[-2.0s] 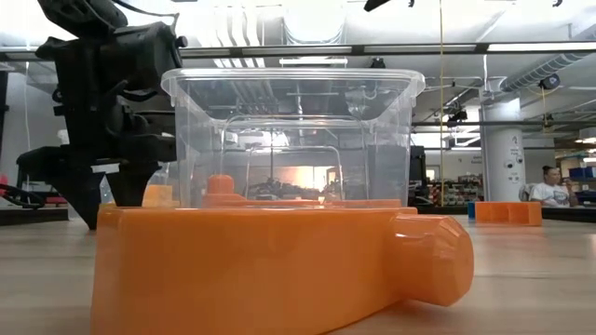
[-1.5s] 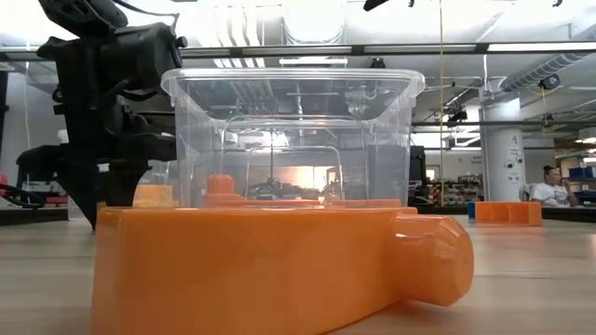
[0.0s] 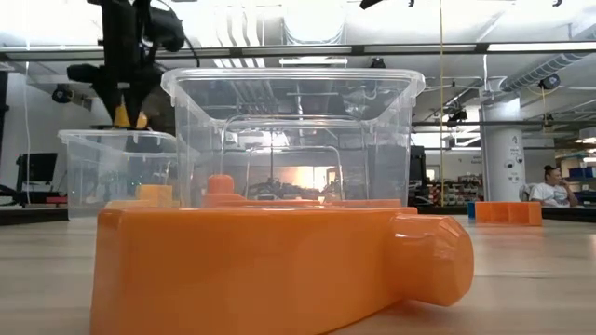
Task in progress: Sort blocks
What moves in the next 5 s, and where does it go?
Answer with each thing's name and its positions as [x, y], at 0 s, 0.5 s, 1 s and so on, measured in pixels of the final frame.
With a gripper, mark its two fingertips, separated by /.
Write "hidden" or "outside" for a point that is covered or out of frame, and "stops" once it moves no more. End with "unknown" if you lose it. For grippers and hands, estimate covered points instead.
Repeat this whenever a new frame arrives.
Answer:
small yellow block: [128, 117] [111, 176] [101, 202] [96, 209] stops
long orange block: [508, 213] [508, 213] [508, 213] [508, 213] [508, 213] [508, 213] [508, 213] [508, 213] [504, 211] [492, 206] [452, 139]
left gripper: [115, 125]/[133, 127] [123, 114]/[145, 115] [141, 90]/[163, 85] [159, 61]/[179, 48] [160, 52]/[178, 35] [149, 52]/[167, 36] [122, 50]/[140, 37] [115, 52]/[132, 39] [118, 55]/[135, 42] [121, 57]/[140, 44] [124, 58]/[143, 45]
right gripper: [361, 8]/[365, 7] [360, 7]/[364, 6] [360, 6]/[364, 6] [362, 5]/[366, 4] [389, 22]/[395, 23] [437, 79]/[452, 81] [473, 139]/[504, 141] [497, 187]/[534, 182] [497, 214]/[527, 205] [494, 215]/[514, 206] [448, 140]/[467, 138]

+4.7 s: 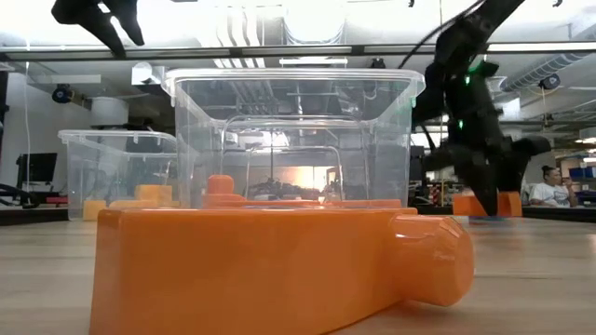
long orange block: [487, 204] [428, 96] [312, 83] [283, 189] [284, 213] stops
left gripper: [123, 58]/[142, 45] [125, 58]/[143, 46] [125, 58]/[142, 44] [136, 57]/[152, 47] [160, 74]/[175, 71] [170, 97]/[185, 92] [174, 102]/[188, 98] [176, 98]/[189, 95] [182, 82]/[192, 79] [196, 48]/[201, 46] outside
right gripper: [493, 216]/[508, 207] [419, 90]/[440, 93] [311, 36]/[329, 56] [299, 43]/[319, 63] [306, 29]/[318, 50] [307, 32]/[316, 49] [308, 33]/[315, 48] [308, 33]/[315, 48] [312, 39]/[319, 53] [327, 58]/[332, 66] [337, 64]/[341, 67]

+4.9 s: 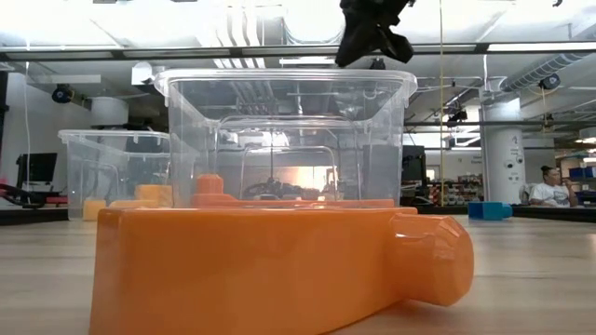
right gripper: [336, 63]/[341, 67] [339, 65]/[344, 68] [338, 59]/[344, 63] [337, 48]/[343, 54] stops

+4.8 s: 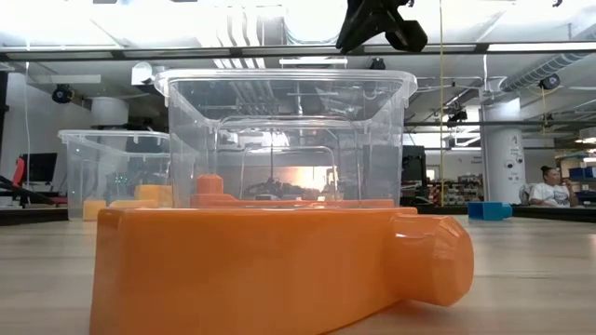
yellow block: hidden hidden hidden hidden [6, 89] [92, 77] [145, 100] [142, 129] [144, 151] [146, 197] [146, 198]
left gripper: outside outside outside outside [0, 93]/[5, 86] [77, 86]/[98, 79] [125, 108]/[157, 107] [121, 133]/[154, 136] [119, 138]/[158, 140] [132, 136]/[162, 136] [152, 74]/[179, 59]
right gripper: [337, 47]/[342, 53] [339, 51]/[344, 58] [340, 56]/[346, 62] [341, 58]/[347, 65] [341, 59]/[347, 65] [341, 58]/[347, 65] [340, 58]/[347, 64] [333, 47]/[338, 53] [332, 45]/[336, 50] [332, 38]/[336, 44] [329, 10]/[332, 16]

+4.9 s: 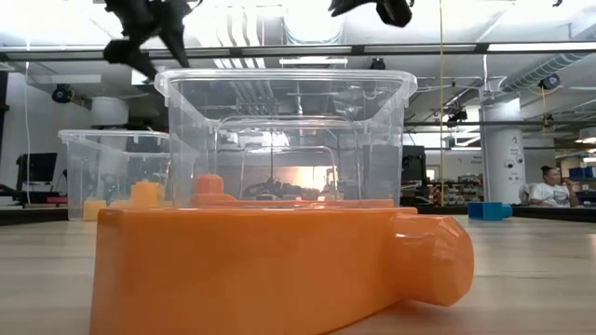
left gripper: [156, 81]/[187, 68] [133, 48]/[146, 25] [118, 28]/[121, 0] outside outside outside outside [213, 129]/[241, 117] [174, 188]/[197, 180] [100, 159]/[134, 152] [77, 88]/[164, 79]

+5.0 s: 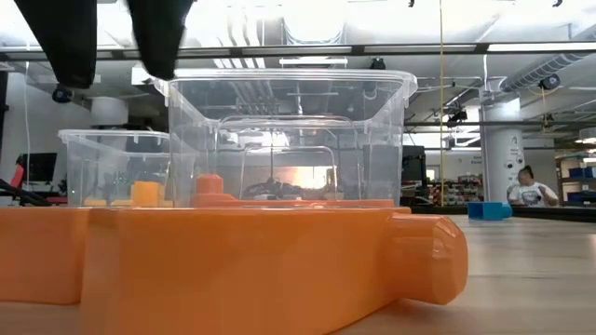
orange block: [58, 255] [58, 255] [58, 255] [58, 255] [58, 255] [58, 255] [58, 255] [58, 255] [49, 154] [75, 94] [159, 131]
left gripper: [77, 88]/[164, 79] [73, 145]/[196, 140] [49, 185]/[183, 188] [44, 186]/[175, 191] [36, 188]/[199, 188] [28, 190]/[189, 199] [24, 240]/[186, 250] [25, 270]/[171, 276] [37, 175]/[136, 179] [76, 93]/[142, 94] [156, 75]/[217, 69]

